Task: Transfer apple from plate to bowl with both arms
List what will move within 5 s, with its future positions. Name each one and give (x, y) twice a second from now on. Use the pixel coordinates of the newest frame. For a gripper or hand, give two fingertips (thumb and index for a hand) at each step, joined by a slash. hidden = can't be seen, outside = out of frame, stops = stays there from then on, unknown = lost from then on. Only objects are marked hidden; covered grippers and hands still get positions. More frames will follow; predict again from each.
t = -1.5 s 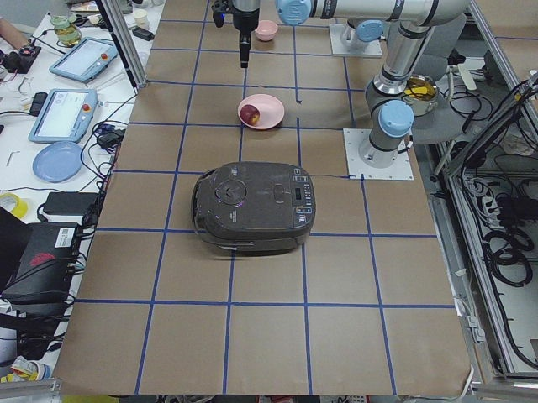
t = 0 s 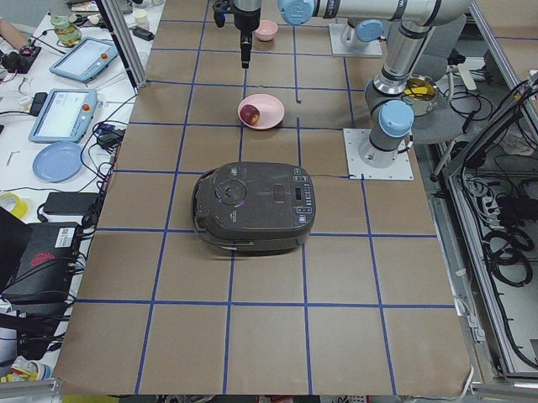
red apple: (250, 114) (250, 114) (250, 114) (250, 114) (250, 114) (250, 114) (250, 114) (249, 114) (248, 114) (244, 110) (243, 102)
small pink bowl: (266, 30) (266, 30) (266, 30) (266, 30) (266, 30) (266, 30) (266, 30) (264, 32) (260, 39) (259, 50) (262, 57)
left gripper: (245, 68)/(245, 62) (245, 68)/(245, 62) (246, 71)/(246, 65) (249, 83)/(249, 77) (251, 94)/(252, 87) (252, 104)/(252, 96) (253, 113)/(253, 105) (253, 119)/(252, 111) (249, 119)/(250, 110) (243, 115)/(245, 106) (241, 106)/(243, 98)
right gripper: outside outside outside outside outside outside outside (263, 28)/(263, 25) (259, 35)/(259, 31) (258, 44)/(258, 41) (259, 51)/(259, 48)

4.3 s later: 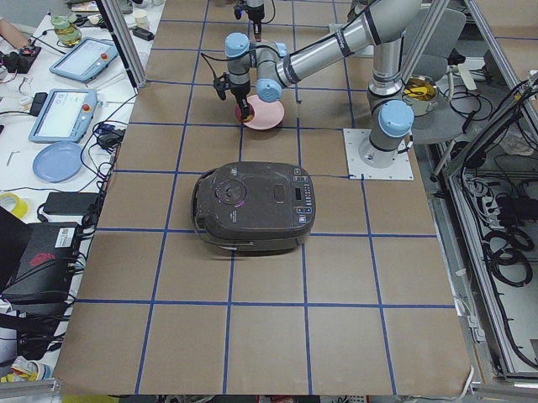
red apple: (245, 113) (243, 105) (242, 97) (246, 83) (250, 69) (255, 61) (260, 57) (262, 59) stops
small pink bowl: (258, 47) (261, 54) (263, 61) stops
left gripper: (244, 118)/(245, 109) (241, 109)/(244, 101) (239, 101)/(242, 93) (244, 87)/(246, 80) (250, 73)/(251, 66) (255, 65)/(255, 57) (260, 61)/(261, 55) (260, 62)/(261, 55) (260, 63)/(261, 55) (256, 63)/(257, 56) (250, 64)/(250, 58)
right gripper: (257, 42)/(257, 39) (259, 49)/(259, 45) (260, 56)/(260, 52) outside outside outside outside outside outside outside outside
human hand: (30, 45)/(28, 50) (30, 45)/(28, 50) (30, 45)/(28, 50) (30, 45)/(28, 50) (30, 45)/(28, 50) (30, 45)/(28, 50) (31, 45)/(28, 50) (32, 41)/(30, 46) (34, 37)/(32, 42) stops

